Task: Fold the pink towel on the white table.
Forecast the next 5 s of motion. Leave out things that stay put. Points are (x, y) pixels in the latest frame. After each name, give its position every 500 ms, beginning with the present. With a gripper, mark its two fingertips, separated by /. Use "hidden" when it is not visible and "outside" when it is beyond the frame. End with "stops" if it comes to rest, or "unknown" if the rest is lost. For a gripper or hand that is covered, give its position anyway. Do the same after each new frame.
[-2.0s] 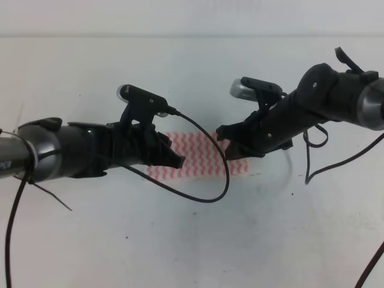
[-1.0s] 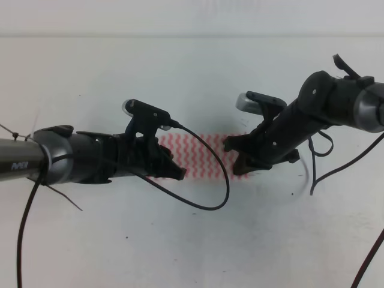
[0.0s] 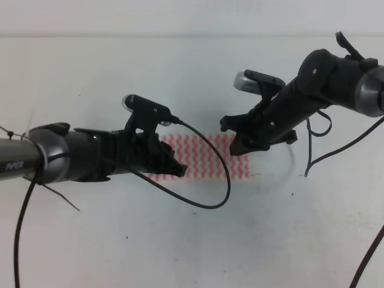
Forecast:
pink zigzag towel: (199, 157) (199, 157) (199, 157) (199, 157) (199, 157) (199, 157) (199, 157) (199, 157) (196, 154) (192, 153) (192, 153)
left gripper: (173, 150)/(172, 155) (173, 151)/(173, 157) (174, 153)/(173, 158) (175, 154)/(173, 159) (175, 154)/(173, 159) (177, 154)/(175, 159) (178, 154)/(176, 160) (178, 155)/(176, 160) (181, 155)/(179, 161) (189, 155)/(187, 160) (172, 149)/(170, 155)
right gripper: (231, 154)/(235, 152) (233, 152)/(241, 152) (235, 151)/(248, 152) (236, 150)/(253, 153) (234, 154)/(251, 157) (230, 157)/(248, 160) (233, 159)/(247, 159) (236, 161)/(242, 159) (223, 141)/(226, 139) (212, 143)/(215, 141) (212, 143)/(215, 141)

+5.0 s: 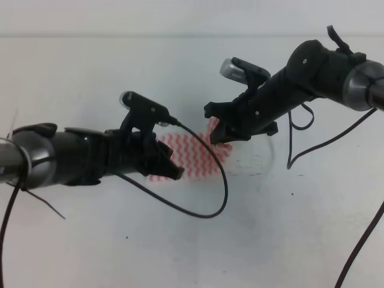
pink zigzag towel: (192, 153) (191, 154) (188, 154) (187, 156) (187, 156) (187, 156) (186, 157) stops
left gripper: (172, 149)/(170, 155) (163, 159)/(162, 165) (170, 164)/(168, 169) (173, 166)/(171, 171) (173, 164)/(172, 169) (172, 160)/(170, 165) stops
right gripper: (212, 143)/(215, 141) (210, 143)/(214, 141) (203, 145)/(206, 143) (198, 145)/(202, 143) (196, 146)/(200, 144) (196, 146)/(199, 144) (193, 147)/(197, 145) (188, 149)/(192, 147) (186, 149)/(189, 147) (184, 150)/(188, 148) (184, 157)/(188, 155)

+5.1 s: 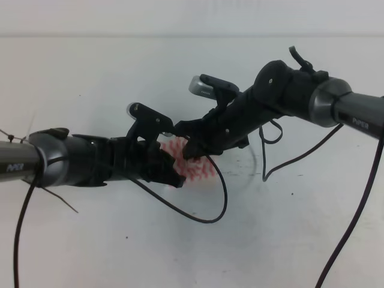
left gripper: (174, 159)/(172, 164) (173, 158)/(171, 163) (169, 157)/(167, 162) (167, 154)/(165, 160) (158, 149)/(157, 154) (159, 152)/(158, 158) (164, 155)/(163, 160) stops
right gripper: (184, 158)/(188, 156) (182, 150)/(185, 148) (183, 149)/(187, 147) (183, 149)/(187, 147) (183, 149)/(187, 147) (183, 149)/(186, 147) (181, 151)/(185, 150) (179, 156)/(182, 154) (175, 155)/(179, 153) (173, 155)/(177, 153) (172, 154)/(178, 153)

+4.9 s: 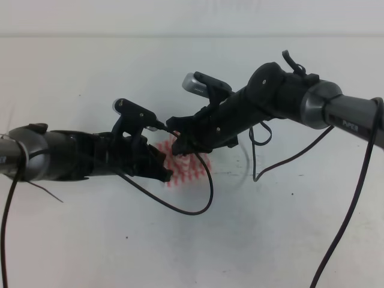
left gripper: (164, 155)/(163, 160) (164, 155)/(163, 160) (158, 145)/(156, 151) (151, 135)/(149, 141) (145, 127)/(142, 134) (144, 127)/(142, 134) (144, 127)/(142, 134) (172, 143)/(170, 150) (172, 155)/(170, 162) (174, 146)/(172, 153) (170, 144)/(168, 151)
right gripper: (173, 154)/(177, 153) (169, 152)/(181, 154) (168, 157)/(180, 159) (168, 162)/(179, 164) (164, 172)/(173, 173) (168, 178)/(174, 178) (170, 170)/(175, 170) (199, 146)/(203, 145) (199, 145)/(203, 144) (199, 146)/(203, 145) (198, 154)/(202, 153)

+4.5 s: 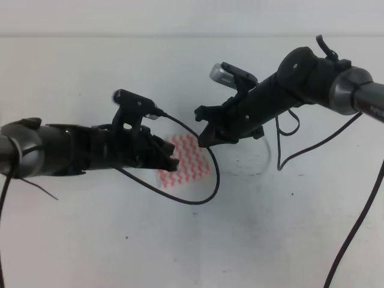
pink zigzag towel: (181, 160) (180, 160) (179, 160) (180, 160) (182, 160) (184, 158) (187, 156) stops
left gripper: (174, 146)/(172, 153) (170, 144)/(168, 151) (168, 143)/(165, 150) (166, 143)/(163, 150) (164, 142)/(161, 149) (163, 142)/(160, 149) (162, 142)/(160, 149) (167, 147)/(165, 154) (176, 156)/(174, 162) (187, 157)/(186, 164) (152, 98)/(150, 106)
right gripper: (199, 146)/(203, 145) (198, 154)/(202, 153) (197, 161)/(201, 159) (193, 153)/(197, 152) (191, 139)/(195, 138) (196, 139)/(200, 138) (201, 139)/(204, 137) (203, 137)/(206, 136) (202, 135)/(206, 134) (203, 131)/(207, 130) (225, 103)/(229, 101)

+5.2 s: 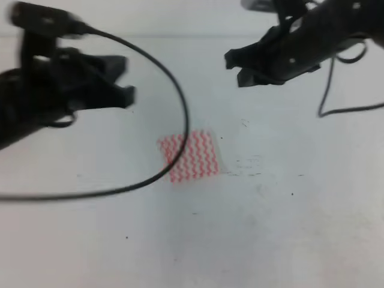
left gripper: (125, 60)/(124, 70) outside (13, 187)/(26, 197) (35, 220)/(46, 230) (40, 235)/(50, 244) (37, 237)/(47, 246) stops

